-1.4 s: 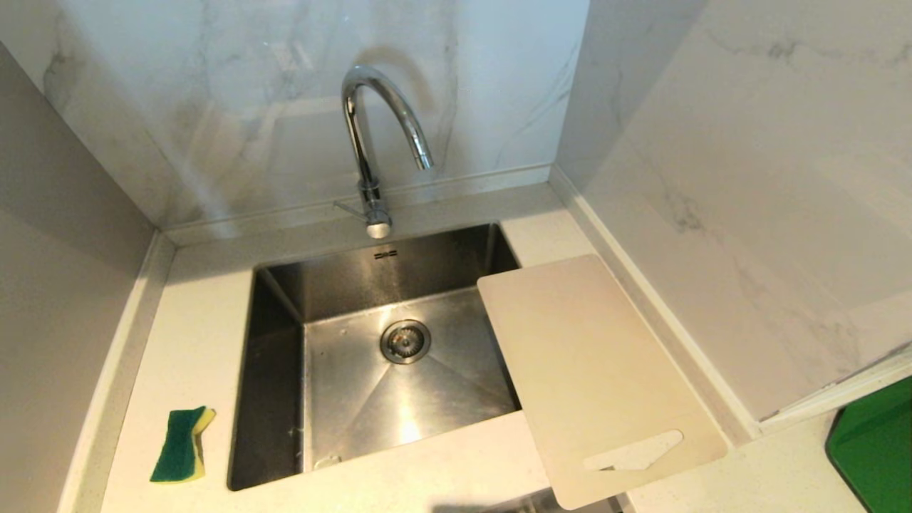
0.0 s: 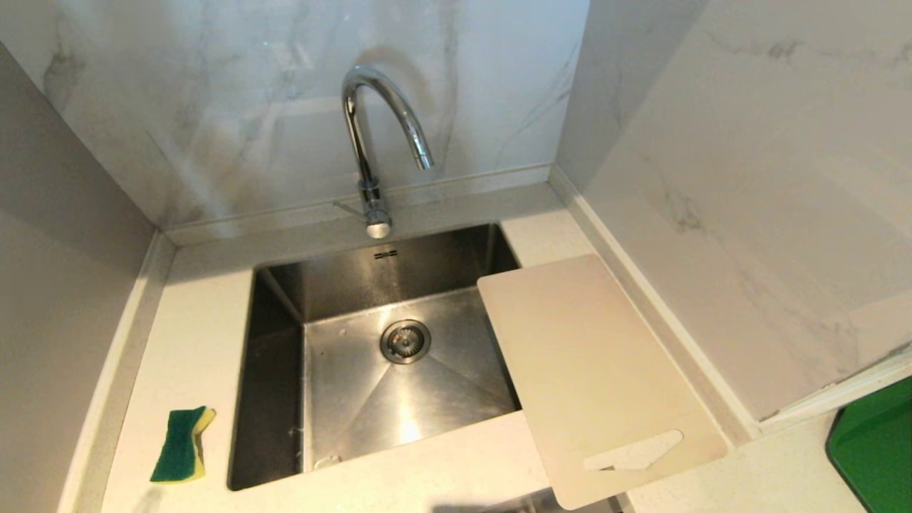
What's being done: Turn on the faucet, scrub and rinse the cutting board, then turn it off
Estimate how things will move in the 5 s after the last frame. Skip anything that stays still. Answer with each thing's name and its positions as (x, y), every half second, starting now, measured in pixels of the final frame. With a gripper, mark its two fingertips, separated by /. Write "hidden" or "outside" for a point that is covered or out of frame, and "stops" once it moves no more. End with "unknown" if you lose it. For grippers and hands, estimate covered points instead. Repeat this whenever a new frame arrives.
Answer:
robot's left gripper: outside outside outside (160, 89)/(162, 90) (257, 124)/(259, 124) (316, 158)/(317, 158) (340, 183)/(342, 182) (334, 188)/(335, 188) (347, 199)/(348, 199) (349, 205)/(350, 204) (353, 214)/(354, 214)

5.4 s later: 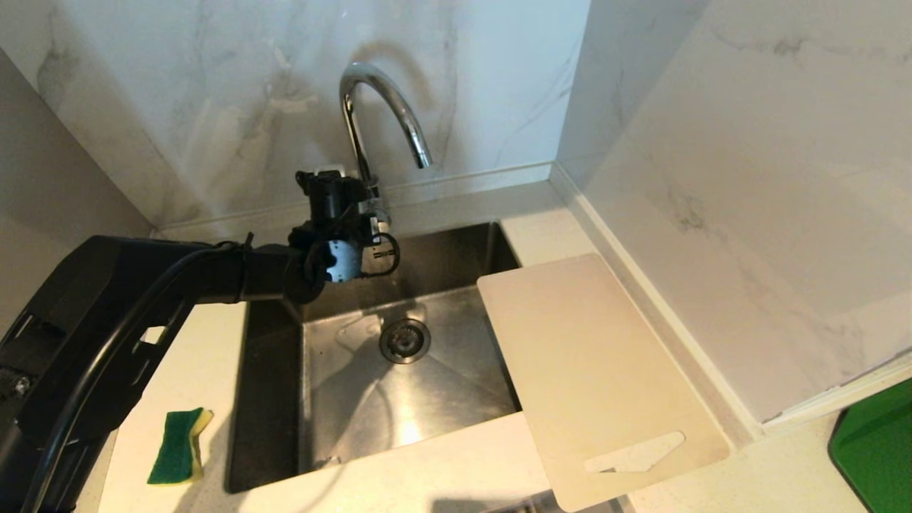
robot's left gripper: (346, 220)/(347, 220) (342, 217)/(344, 217) (344, 217)/(345, 217) (347, 211)/(348, 210) (347, 212)/(348, 212) (334, 212)/(366, 205) (330, 219)/(377, 200) (305, 221)/(353, 191) (303, 221)/(350, 188) (305, 231)/(353, 201) (302, 237)/(351, 210)

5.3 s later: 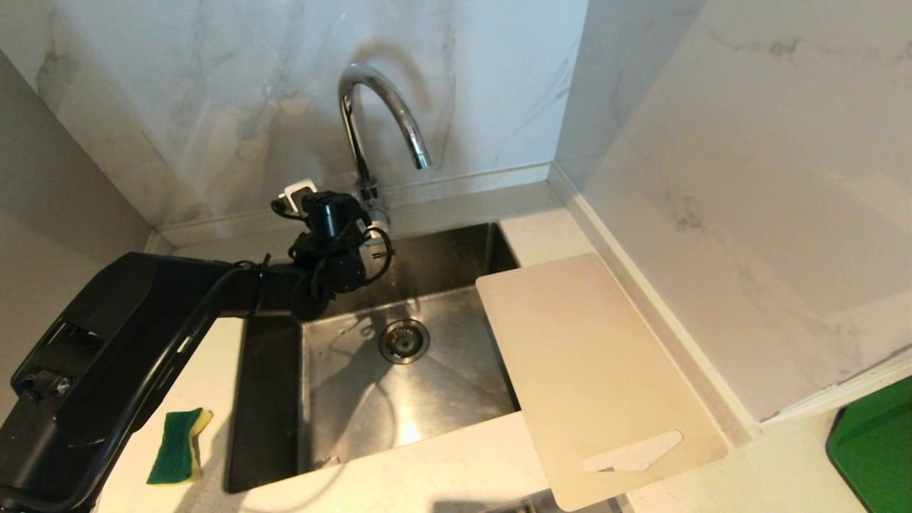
robot's left gripper: (297, 241)/(347, 216) (291, 251)/(342, 227) (290, 257)/(342, 233) (294, 244)/(347, 219) (288, 216)/(344, 186) (270, 193)/(335, 164) (261, 222)/(299, 216) (212, 244)/(213, 244) (84, 258)/(86, 258) (67, 380)/(69, 380) (107, 439)/(108, 440)

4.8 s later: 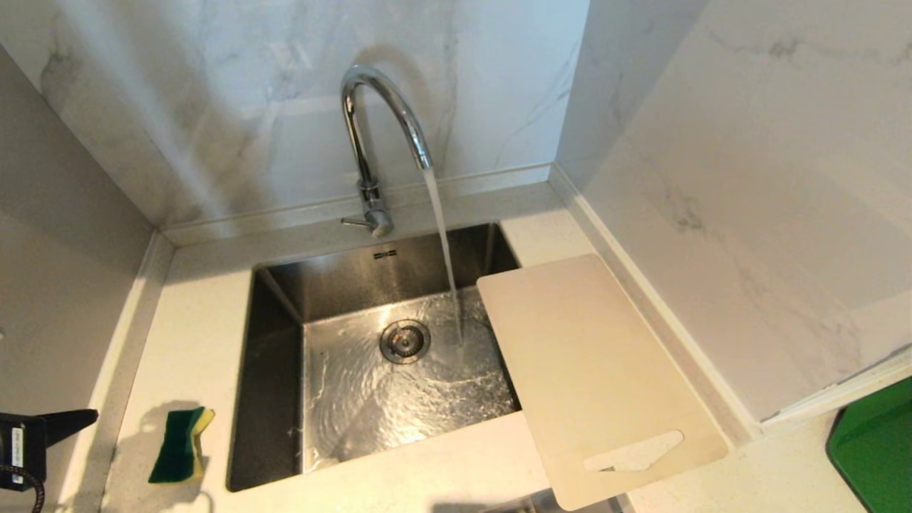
green and yellow sponge: (181, 446) (181, 446) (181, 446) (181, 446) (181, 446) (181, 446) (181, 446) (180, 445) (172, 439) (134, 419) (96, 398)
robot's left gripper: (86, 420)/(87, 420) (135, 448)/(136, 448) (164, 440)/(165, 440) (158, 436)/(175, 433) (145, 424)/(198, 417) (139, 430)/(205, 419) (140, 440)/(210, 428) (154, 446)/(198, 438) (178, 434)/(180, 434) (180, 397)/(181, 396) (135, 362)/(136, 361)

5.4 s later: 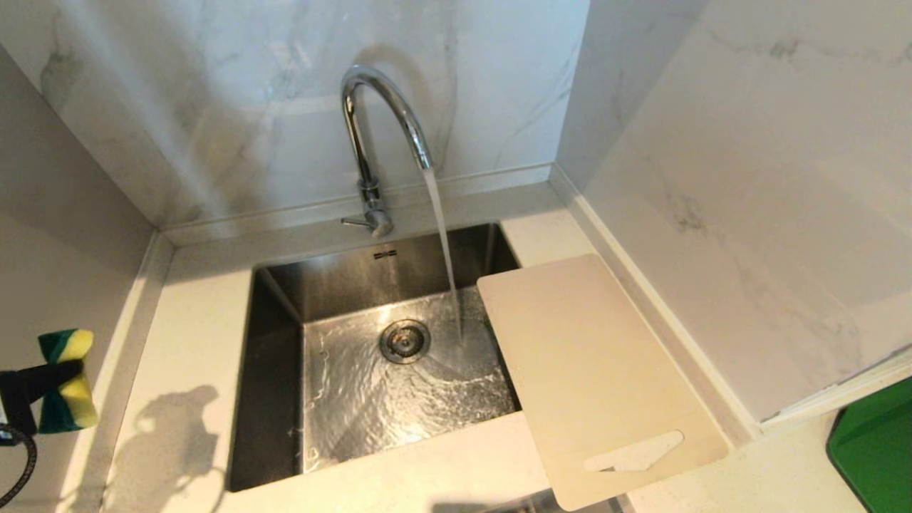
green and yellow sponge: (66, 382) (4, 451) hidden hidden hidden hidden hidden hidden hidden hidden hidden
robot's left gripper: (71, 371)/(73, 371) outside outside outside outside outside stops

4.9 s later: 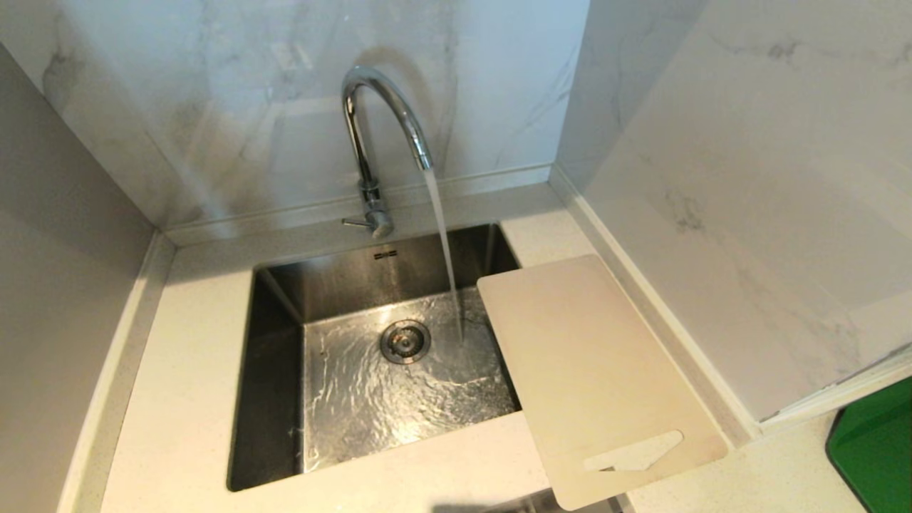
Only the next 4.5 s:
robot's right gripper: outside outside outside outside (771, 351)/(773, 351) (727, 393)/(728, 392) (710, 397)/(711, 396) (683, 435)/(683, 433) (688, 509)/(681, 463) outside/(660, 444)

